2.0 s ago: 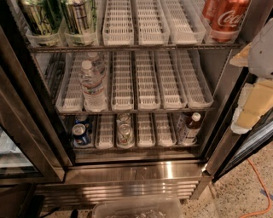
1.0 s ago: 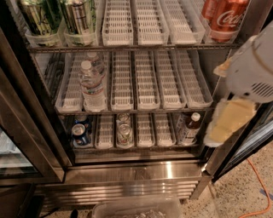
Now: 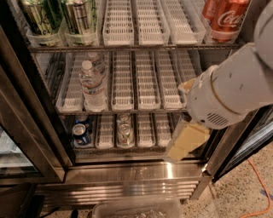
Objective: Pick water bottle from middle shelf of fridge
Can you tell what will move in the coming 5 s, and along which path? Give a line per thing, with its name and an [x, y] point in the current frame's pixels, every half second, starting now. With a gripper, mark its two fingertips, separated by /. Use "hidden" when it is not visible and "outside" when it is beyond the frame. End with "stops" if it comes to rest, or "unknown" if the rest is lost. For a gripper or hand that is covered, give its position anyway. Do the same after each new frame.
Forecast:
robot gripper with yellow fingers: [168, 160]/[179, 87] [127, 167]/[147, 98] [95, 166]/[126, 103] [93, 166]/[125, 104] [81, 166]/[117, 106] [71, 156]/[113, 98] [64, 139]/[113, 88] [65, 128]/[118, 85] [64, 126]/[118, 84] [61, 119]/[118, 83] [61, 112]/[120, 82]

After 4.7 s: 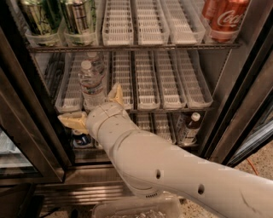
robot gripper with yellow fingers: [59, 117]/[117, 83] [62, 109]/[121, 82] [63, 105]/[121, 80] [62, 103]/[118, 78] [64, 101]/[114, 79] [65, 100]/[110, 80] [65, 97]/[109, 79] [67, 95]/[109, 78] [71, 93]/[110, 78] [78, 93]/[107, 82] [82, 93]/[105, 85]

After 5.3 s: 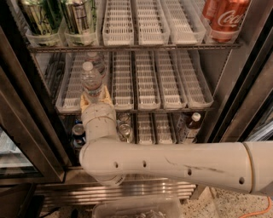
clear water bottle with white cap: [93, 86] [92, 86] [90, 84] [88, 82] [86, 80] [96, 78] [105, 76] [122, 79] [138, 83] [149, 85] [148, 83]
clear water bottle with white cap: [97, 72] [97, 72] [97, 72] [97, 72] [97, 72] [94, 79] [90, 86] [83, 87] [76, 88] [71, 89] [71, 89]
robot gripper with yellow fingers: [83, 94]/[105, 86] [83, 94]/[104, 86] [82, 93]/[103, 85] [80, 91]/[101, 83] [78, 89]/[100, 82] [86, 87]/[109, 80] [94, 85]/[119, 79] [110, 88]/[136, 83] [126, 92]/[153, 86] [137, 93]/[164, 88] [136, 91]/[163, 85]

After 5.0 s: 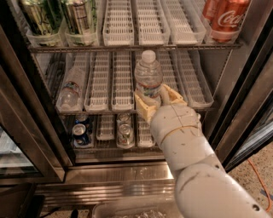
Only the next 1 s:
clear water bottle with white cap: [148, 83] [158, 87] [177, 98]
robot gripper with yellow fingers: [136, 91]/[163, 85] [145, 95]/[173, 87] [165, 105]/[193, 98]

